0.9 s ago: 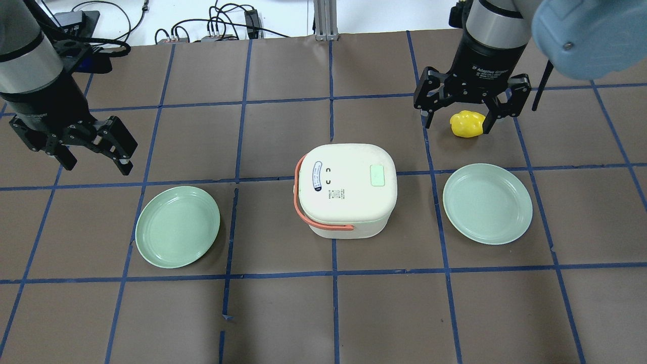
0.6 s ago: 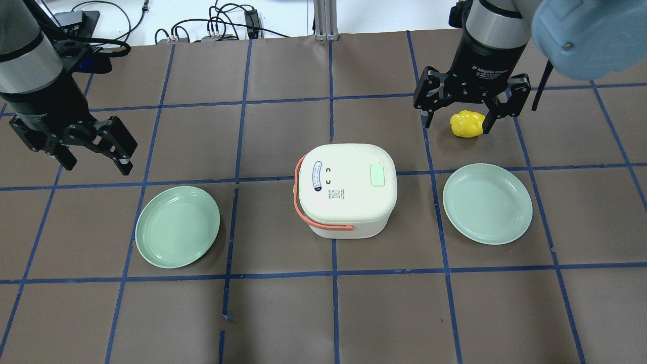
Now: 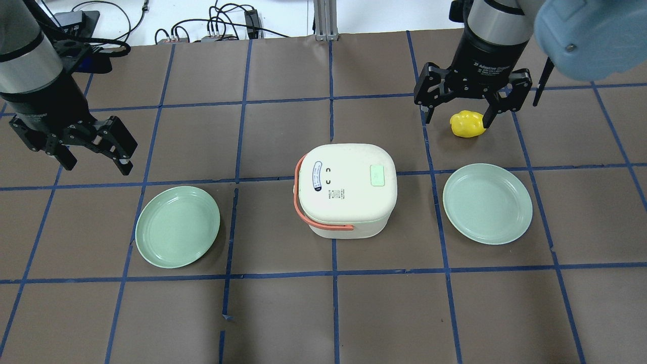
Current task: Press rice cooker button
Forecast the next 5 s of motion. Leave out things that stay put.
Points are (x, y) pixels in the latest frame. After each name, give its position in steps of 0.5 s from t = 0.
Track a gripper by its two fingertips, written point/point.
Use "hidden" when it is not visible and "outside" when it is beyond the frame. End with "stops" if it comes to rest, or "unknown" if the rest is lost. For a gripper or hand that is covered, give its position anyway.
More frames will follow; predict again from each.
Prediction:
robot's right gripper: (429, 119)/(483, 124) (422, 115)/(476, 120) (374, 140)/(419, 145) (381, 169)/(385, 169) (379, 168)/(379, 168) (377, 173)/(377, 173) (377, 175)/(377, 175) (376, 171)/(377, 171) (371, 133)/(394, 136) (404, 108)/(451, 111) (428, 108)/(478, 110)

